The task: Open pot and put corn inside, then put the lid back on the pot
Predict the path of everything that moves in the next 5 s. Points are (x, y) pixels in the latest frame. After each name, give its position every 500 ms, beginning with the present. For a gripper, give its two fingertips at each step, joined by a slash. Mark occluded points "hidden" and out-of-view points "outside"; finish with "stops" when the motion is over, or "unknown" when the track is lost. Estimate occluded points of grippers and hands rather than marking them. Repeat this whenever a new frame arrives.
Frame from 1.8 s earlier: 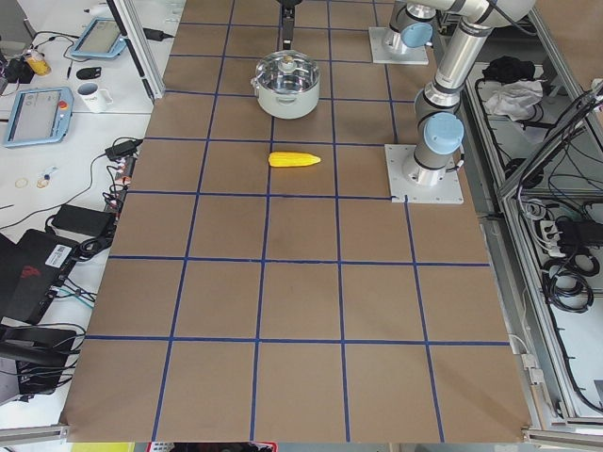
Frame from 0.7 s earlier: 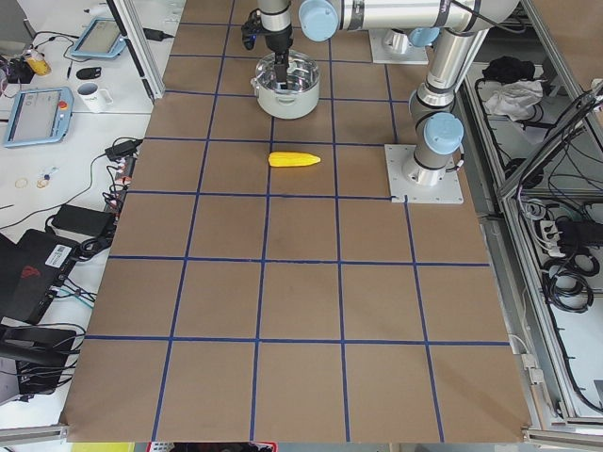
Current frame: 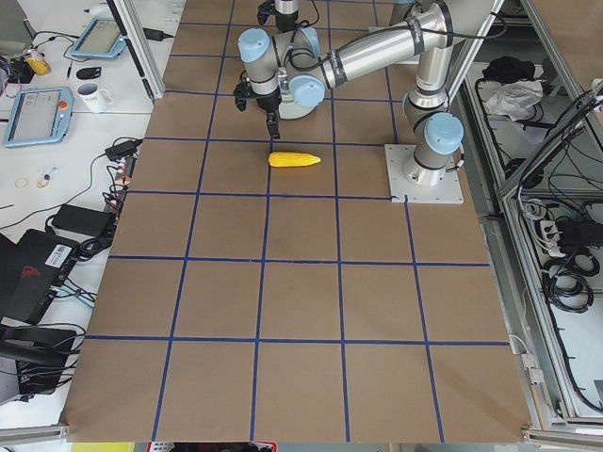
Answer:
yellow corn cob: (293, 159) (293, 159) (293, 159) (293, 159) (292, 159) (293, 137) (294, 105) (291, 88) (287, 71) (285, 60) (289, 66)
glass pot lid: (287, 71) (287, 71) (289, 61) (292, 42) (296, 23) hidden hidden hidden hidden hidden hidden
robot's left gripper: (278, 137)/(278, 118) (281, 155)/(280, 135) (280, 165)/(278, 146) (286, 168)/(284, 151) (284, 166)/(284, 156) (287, 152)/(287, 145) (283, 104)/(283, 97) (271, 69)/(272, 63) (272, 60)/(273, 54) (275, 62)/(276, 57) (284, 75)/(285, 70)
robot's right gripper: (285, 63)/(291, 48) (287, 66)/(291, 54) (288, 66)/(290, 58) (287, 62)/(290, 53) (292, 30)/(295, 22) outside outside stops

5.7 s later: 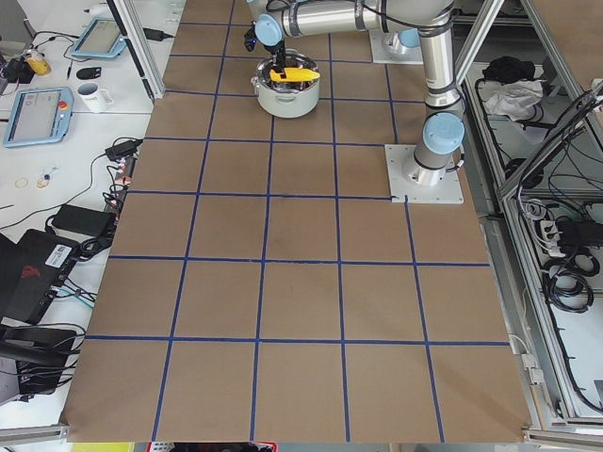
yellow corn cob: (294, 74) (290, 73) (286, 71) (285, 76) (285, 83) stops
glass pot lid: hidden hidden hidden hidden hidden hidden (285, 47) (285, 55) (285, 66) stops
robot's left gripper: (284, 79)/(285, 73) (279, 75)/(280, 70) (276, 74)/(277, 69) (274, 76)/(277, 63) (273, 70)/(277, 53) (265, 82)/(267, 63) (267, 82)/(267, 63) (271, 74)/(270, 56) stops
robot's right gripper: outside outside outside outside outside outside (288, 30)/(290, 21) (285, 53)/(287, 44) (286, 63)/(289, 54) stops

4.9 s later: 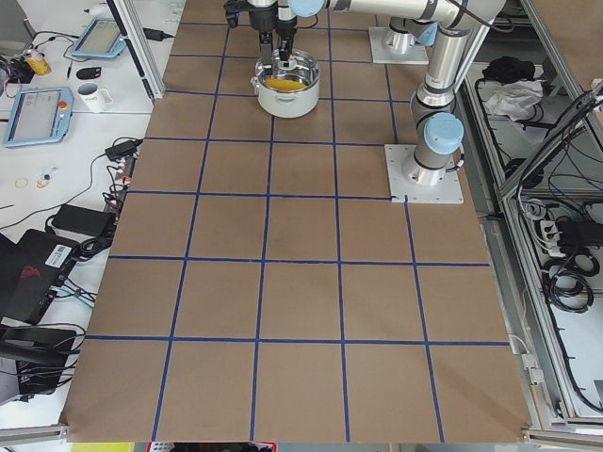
robot's right gripper: (287, 66)/(290, 57) (287, 66)/(290, 57) (287, 66)/(290, 57) (287, 68)/(291, 56) (280, 68)/(285, 55) (275, 68)/(280, 55) (276, 65)/(279, 50) (280, 67)/(283, 52) (282, 63)/(284, 47) stops

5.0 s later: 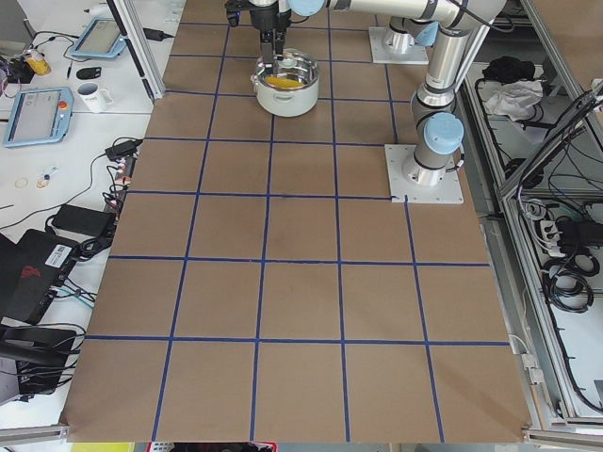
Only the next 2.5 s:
robot's right gripper: (281, 59)/(283, 44) (280, 57)/(283, 42) (279, 53)/(282, 38) (279, 35)/(283, 21) (285, 2)/outside outside

